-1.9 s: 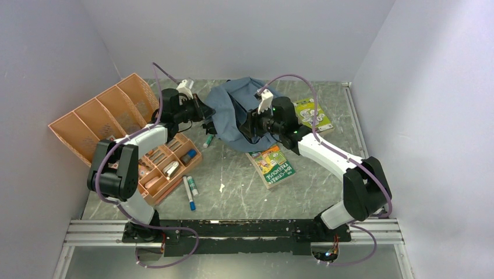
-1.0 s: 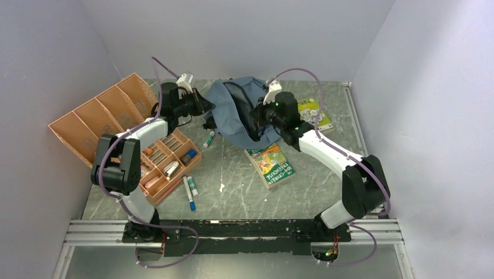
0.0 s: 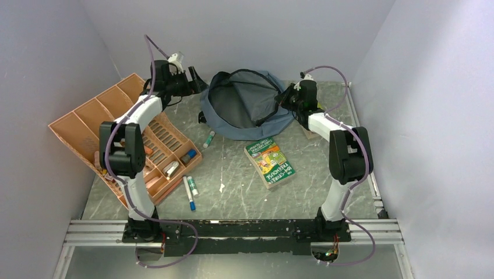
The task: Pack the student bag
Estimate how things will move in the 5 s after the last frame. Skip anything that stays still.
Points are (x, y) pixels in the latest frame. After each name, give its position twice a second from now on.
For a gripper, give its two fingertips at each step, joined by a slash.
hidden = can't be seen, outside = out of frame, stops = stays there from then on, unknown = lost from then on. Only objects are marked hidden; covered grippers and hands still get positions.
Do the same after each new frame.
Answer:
dark green Treehouse book: (270, 163) (270, 163) (270, 163) (270, 163) (270, 163) (270, 163) (270, 163) (270, 163) (270, 163) (267, 163) (259, 164)
green and white glue stick: (208, 139) (208, 139) (208, 139) (208, 139) (208, 139) (208, 149) (208, 161) (205, 173) (201, 178) stops
robot's left gripper: (195, 89)/(209, 87) (198, 97)/(213, 97) (195, 96)/(212, 96) (198, 124)/(214, 125) (206, 135)/(219, 137) (208, 138)/(217, 140) (211, 147)/(215, 148) (204, 173)/(207, 173) (193, 173)/(207, 172) (213, 154)/(231, 154) (233, 164)/(249, 164)
robot's right gripper: (277, 98)/(277, 98) (275, 105)/(278, 106) (281, 92)/(290, 95) (285, 129)/(295, 133) (280, 144)/(290, 147) (279, 145)/(288, 148) (279, 146)/(288, 149) (278, 148)/(287, 151) (280, 146)/(290, 149) (276, 149)/(290, 152) (263, 162)/(276, 164)

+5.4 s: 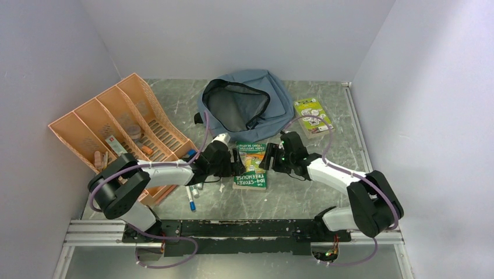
dark green Treehouse book: (251, 166) (253, 165) (255, 165) (258, 163) (264, 155) (269, 142) (275, 128) (264, 121) (253, 114) (251, 116) (250, 131)
robot's left gripper: (231, 170)/(245, 169) (235, 176)/(242, 176) (240, 176)/(240, 176) (241, 174)/(241, 174) (246, 172)/(247, 172) (228, 175)/(239, 175) (225, 140)/(240, 143) (219, 113)/(233, 125) (215, 105)/(227, 124) (219, 107)/(228, 129) (217, 105)/(224, 131)
robot's right gripper: (260, 166)/(273, 168) (263, 170)/(276, 173) (260, 171)/(273, 178) (263, 166)/(272, 175) (261, 171)/(266, 177) (271, 165)/(274, 166) (280, 147)/(284, 147) (275, 138)/(279, 136) (270, 132)/(273, 129) (269, 133)/(271, 129) (271, 142)/(272, 137)

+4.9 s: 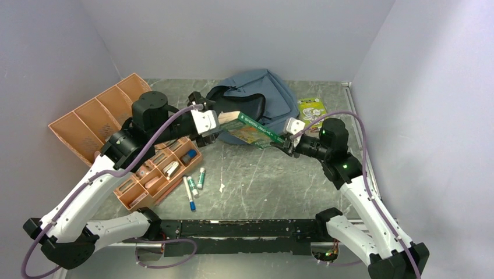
dark green Treehouse book: (250, 129) (250, 139) (252, 143) (252, 144) (252, 143) (239, 128) (227, 113) (209, 107) (200, 102) (195, 104) (193, 106)
robot's left gripper: (215, 104)/(224, 129) (229, 115)/(232, 141) (233, 127)/(234, 147) (235, 133)/(235, 147) (234, 139)/(235, 144) (229, 136)/(231, 141) (216, 115)/(220, 117) (200, 109)/(205, 109) (189, 107)/(193, 107) (186, 110)/(190, 110) (185, 112)/(190, 111)
robot's right gripper: (271, 141)/(273, 136) (268, 146)/(269, 140) (268, 146)/(268, 140) (268, 148)/(269, 142) (268, 149)/(269, 141) (270, 141)/(274, 128) (285, 102)/(295, 101) (271, 111)/(290, 111) (233, 117)/(244, 113) (229, 110)/(239, 106) (238, 109)/(256, 100)

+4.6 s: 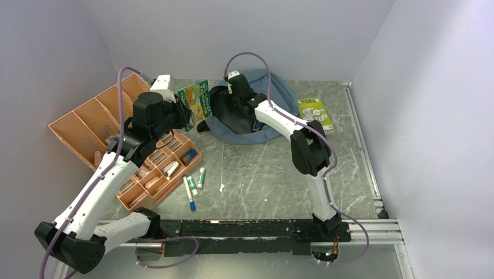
blue backpack: (252, 106) (253, 106) (254, 106) (254, 107) (253, 109) (252, 111) (251, 110) (247, 106) (244, 111) stops
dark green Treehouse book: (193, 105) (193, 106) (194, 108) (197, 108) (212, 107) (226, 105) (233, 101) (236, 102) (241, 100) hidden hidden
robot's left gripper: (185, 111)/(190, 110) (185, 112)/(190, 112) (185, 113)/(190, 113) (187, 114)/(192, 114) (201, 111)/(205, 110) (219, 108)/(222, 106) (226, 105)/(228, 102) (233, 108)/(235, 105) (246, 104)/(248, 101) (257, 95)/(259, 93) (253, 104)/(263, 95)
robot's right gripper: (230, 109)/(242, 104) (239, 113)/(256, 104) (246, 113)/(260, 104) (254, 109)/(254, 108) (262, 92)/(262, 92) (263, 95)/(263, 95) (260, 91)/(260, 91) (255, 86)/(255, 86) (250, 90)/(250, 90) stops

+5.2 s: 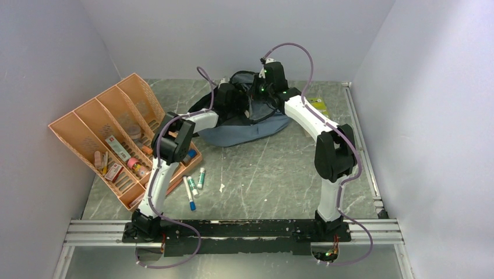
robot's left gripper: (249, 107)/(259, 97) (239, 108)/(253, 99) (231, 98)/(247, 91) (214, 112)/(231, 108) (210, 115)/(228, 112) (209, 117)/(227, 115) (210, 115)/(228, 115) (215, 126)/(233, 128) stops
robot's right gripper: (247, 94)/(248, 94) (249, 94)/(249, 94) (250, 96)/(250, 96) (241, 105)/(247, 105) (243, 110)/(254, 112) (244, 107)/(255, 107) (267, 104)/(284, 107) (302, 99)/(321, 107) (314, 95)/(331, 103) (313, 101)/(329, 109) (312, 103)/(329, 111)

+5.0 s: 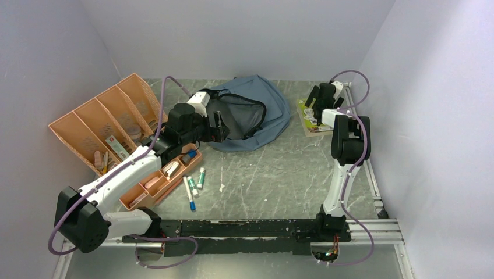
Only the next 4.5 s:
lime green book: (315, 117) (315, 117) (314, 125) (308, 137) (301, 143) (298, 146) (298, 146) (291, 154) (282, 169) (278, 179)
robot's left gripper: (212, 128)/(230, 130) (211, 131)/(229, 133) (211, 131)/(229, 133) (212, 132)/(230, 134) (218, 137)/(235, 140) (228, 140)/(245, 144) (226, 138)/(243, 143) (226, 140)/(244, 145) (229, 151)/(246, 156) (244, 170)/(260, 176)
robot's right gripper: (312, 102)/(328, 110) (310, 94)/(326, 102) (310, 99)/(326, 106) (306, 118)/(320, 130) (300, 144)/(314, 158) (311, 126)/(327, 139) (311, 120)/(325, 132) (306, 128)/(321, 137) (287, 150)/(304, 158) (283, 156)/(300, 166)

